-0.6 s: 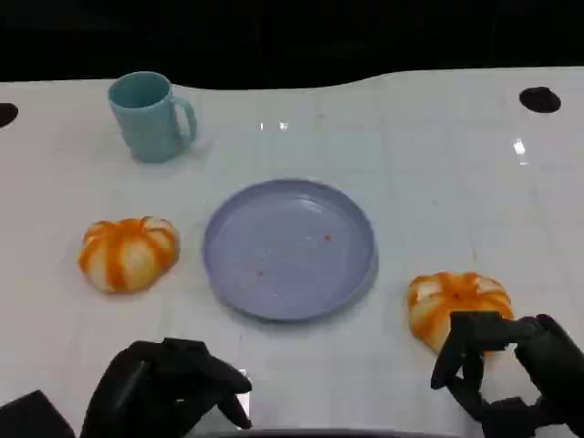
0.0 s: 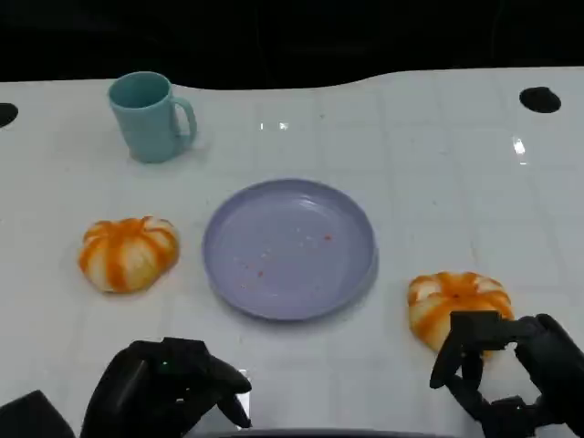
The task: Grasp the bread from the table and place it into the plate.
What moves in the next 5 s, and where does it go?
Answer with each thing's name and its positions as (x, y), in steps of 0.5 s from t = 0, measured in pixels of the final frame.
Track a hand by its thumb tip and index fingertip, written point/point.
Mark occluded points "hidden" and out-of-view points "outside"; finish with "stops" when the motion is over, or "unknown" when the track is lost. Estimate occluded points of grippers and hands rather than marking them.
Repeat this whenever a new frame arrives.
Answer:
orange striped bread: (459, 315) (459, 315) (459, 315) (459, 315) (459, 315) (459, 315) (458, 313) (453, 302) (449, 290) (452, 264) (426, 214)
left robot hand: (249, 426)/(250, 387) (250, 425)/(251, 386) (251, 423)/(252, 385) (256, 421)/(256, 383) (258, 421)/(259, 381) (259, 421)/(260, 381) (261, 422)/(262, 382) (263, 424)/(265, 384) stops
right robot hand: (448, 380)/(433, 386) (447, 363)/(422, 330) (453, 354)/(418, 282) (491, 371)/(444, 267) (483, 371)/(436, 272) (468, 365)/(425, 283) (461, 353)/(423, 288) (451, 333)/(419, 283) (444, 322)/(414, 277) (445, 300)/(425, 254) (416, 257)/(399, 206)

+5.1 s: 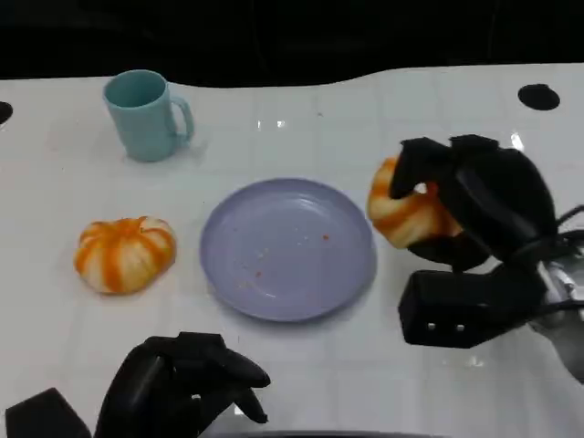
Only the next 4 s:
orange striped bread: (419, 203) (364, 215) (309, 226) (273, 242) (267, 257) stops
left robot hand: (266, 421)/(269, 382) (267, 427)/(270, 388) (269, 433)/(271, 393) (271, 436)/(273, 396) (272, 436)/(274, 396) (270, 431)/(273, 391) (266, 427)/(268, 388) (257, 425)/(258, 387) (254, 423)/(255, 386)
right robot hand: (409, 247)/(392, 195) (364, 244)/(340, 188) (318, 242)/(288, 180) (293, 250)/(258, 180) (309, 277)/(274, 205) (376, 312)/(346, 278) (434, 348)/(410, 347) (448, 363)/(427, 367) (451, 365)/(430, 368)

